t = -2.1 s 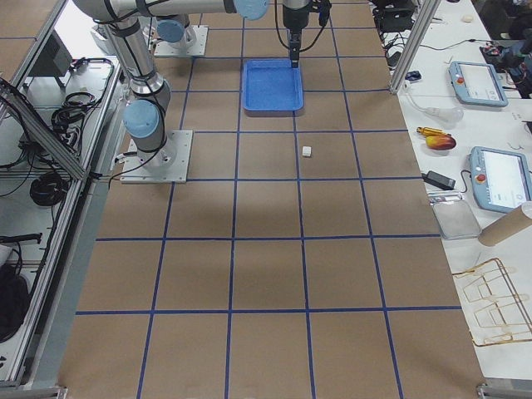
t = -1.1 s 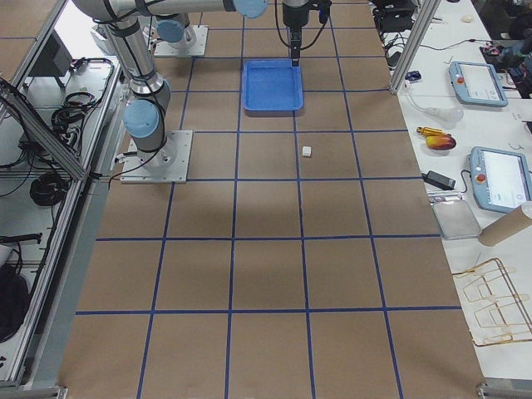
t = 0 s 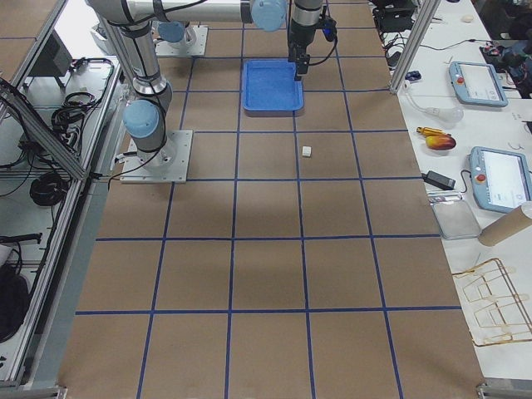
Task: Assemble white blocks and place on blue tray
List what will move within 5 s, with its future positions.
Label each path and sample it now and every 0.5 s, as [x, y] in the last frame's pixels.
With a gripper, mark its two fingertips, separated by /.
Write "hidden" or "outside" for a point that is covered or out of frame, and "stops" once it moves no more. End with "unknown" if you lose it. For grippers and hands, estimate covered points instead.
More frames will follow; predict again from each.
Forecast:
white block: hidden hidden [297, 40] [297, 40] [297, 40] [297, 40] [297, 40] [298, 40] [300, 39] [293, 55] hidden
robot's left gripper: outside [299, 2]/[299, 11] [300, 21]/[300, 31] [301, 29]/[301, 38] [300, 33]/[300, 42] [296, 38]/[296, 47] [296, 40]/[296, 47] [296, 41]/[296, 44] [300, 37]/[300, 40] [294, 51]/[295, 55] [281, 72]/[281, 76]
robot's right gripper: [293, 67]/[299, 84] [304, 92]/[318, 110] [303, 113]/[322, 128] [300, 132]/[322, 142] [295, 141]/[318, 146] [292, 147]/[314, 151] [293, 147]/[314, 151] [294, 150]/[313, 153] [297, 152]/[312, 155] [302, 150]/[311, 151] [299, 132]/[307, 133]

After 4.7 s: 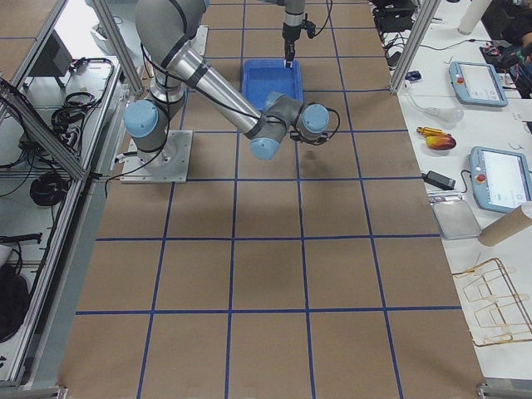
robot's left gripper: [288, 61]/[289, 65] [278, 75]/[279, 79] [273, 81]/[274, 85] [267, 81]/[269, 88] [270, 76]/[272, 85] [274, 70]/[275, 77] [270, 77]/[270, 77] [267, 80]/[267, 80] stops
robot's right gripper: [303, 143]/[311, 144] [295, 123]/[304, 123] [289, 100]/[298, 100] [282, 89]/[290, 89] [277, 87]/[285, 86] [277, 82]/[285, 81] [269, 86]/[276, 85] [266, 88]/[274, 88] stops

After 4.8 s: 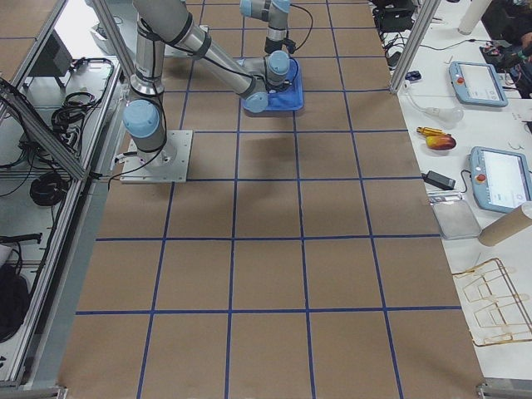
robot's left gripper: [267, 81]/[267, 81] [268, 80]/[268, 81] [268, 80]/[268, 80] [270, 80]/[270, 80] [270, 80]/[270, 80] [269, 80]/[269, 80] [268, 81]/[268, 81] [267, 83]/[267, 83] [268, 83]/[268, 83] [280, 72]/[280, 72] [291, 40]/[291, 40]
robot's right gripper: [268, 91]/[276, 91] [268, 92]/[275, 92] [267, 94]/[274, 93] [267, 94]/[274, 94] [262, 93]/[279, 92] [264, 87]/[283, 85] [272, 71]/[293, 72] [279, 50]/[301, 53] [274, 39]/[298, 44] [262, 41]/[285, 50] [266, 42]/[285, 55]

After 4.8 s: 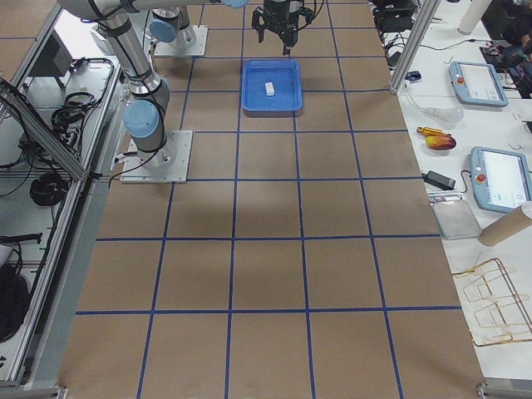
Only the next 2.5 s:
robot's left gripper: [288, 53]/[288, 53] [294, 15]/[294, 15] outside outside stops
robot's right gripper: [262, 43]/[284, 54] [280, 45]/[293, 59] [289, 44]/[297, 59] [286, 46]/[287, 62] [290, 45]/[290, 62] [294, 44]/[294, 61]

